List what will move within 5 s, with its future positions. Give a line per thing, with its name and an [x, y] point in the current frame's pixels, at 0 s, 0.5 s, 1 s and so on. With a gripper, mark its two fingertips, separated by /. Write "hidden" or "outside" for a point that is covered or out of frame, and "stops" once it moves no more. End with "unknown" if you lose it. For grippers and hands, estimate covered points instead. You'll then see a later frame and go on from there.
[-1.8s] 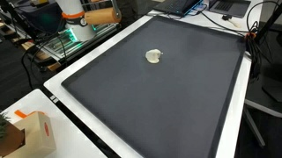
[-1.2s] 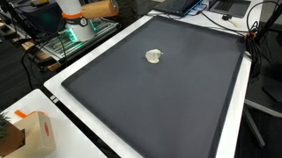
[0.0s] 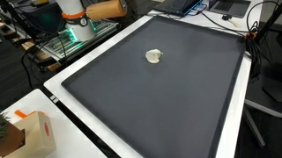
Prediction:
wooden hand roller: [105, 8] [107, 10] [107, 11] [107, 11] [115, 13] [128, 21] [135, 32] [135, 38] [134, 45] [133, 49] [133, 51]
black robot gripper: outside outside outside outside outside outside [126, 13]/[130, 16] [127, 23]/[130, 26] [125, 29]/[127, 33] [123, 34]/[126, 38] [124, 37]/[126, 41]

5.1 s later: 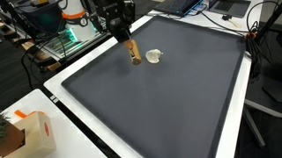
wooden hand roller: [133, 51] [133, 47] [137, 35] [147, 19] [156, 15] [160, 15] [161, 15] [164, 18] [169, 22] [171, 26] [171, 28]
black robot gripper: [124, 37]/[126, 41] [124, 34]/[126, 38] [131, 20]/[132, 24] [144, 0]/[146, 2] outside outside outside outside outside [172, 4]/[178, 5] [171, 8]/[177, 8]

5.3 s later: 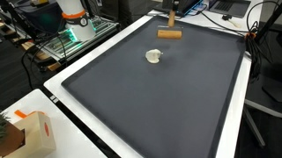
wooden hand roller: [170, 29] [168, 29] [167, 30] [169, 28] [167, 22] [162, 15] [150, 11] [149, 11] [149, 23] [150, 38] [149, 44]
black robot gripper: [170, 10]/[176, 11] [168, 11]/[174, 12] [167, 12]/[173, 13] [168, 10]/[173, 10] outside outside outside outside outside [147, 22]/[154, 21] [147, 31]/[153, 29]

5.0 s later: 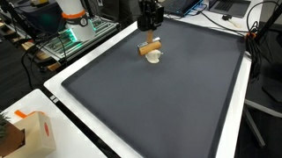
wooden hand roller: [149, 44] [151, 46] [151, 48] [152, 50] [154, 52] [155, 53] [157, 54] [158, 56] [158, 56] stops
white dough lump: [153, 56] [153, 57] [154, 57] [154, 58] [156, 59] [157, 60] [157, 62] stops
black robot gripper: [147, 31]/[153, 29] [148, 33]/[154, 31] [149, 35]/[155, 33] [149, 37]/[155, 35] [151, 39]/[157, 37] [152, 40]/[158, 38] [154, 41]/[160, 39] [155, 42]/[161, 40] [156, 42]/[162, 41] stops

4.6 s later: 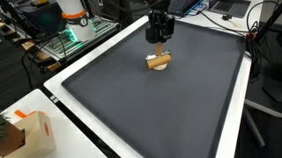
wooden hand roller: [159, 57] [160, 58] [163, 55] [162, 48] [154, 34] [152, 29] [153, 30] [157, 31] [162, 33] [164, 35] [165, 37]
black robot gripper: [156, 43]/[162, 41] [157, 43]/[163, 42] [158, 38]/[165, 37] [156, 29]/[164, 28] [148, 13]/[156, 13] [145, 7]/[152, 7] [146, 11]/[153, 11] [151, 17]/[158, 19] [156, 24]/[162, 25] [159, 28]/[165, 30] [161, 32]/[166, 34]

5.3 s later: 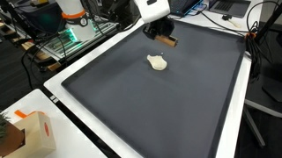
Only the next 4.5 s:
wooden hand roller: [165, 38] [166, 38] [167, 38] [167, 39] [166, 39] [163, 40] [157, 41] [156, 41] [148, 54] [140, 62]
black robot gripper: [161, 34]/[167, 36] [162, 34]/[168, 36] [163, 34]/[168, 37] [164, 34]/[168, 37] [162, 31]/[167, 34] [159, 28]/[164, 31] [154, 26]/[159, 29] [153, 26]/[158, 29] [147, 34]/[151, 38] [141, 40]/[144, 45]

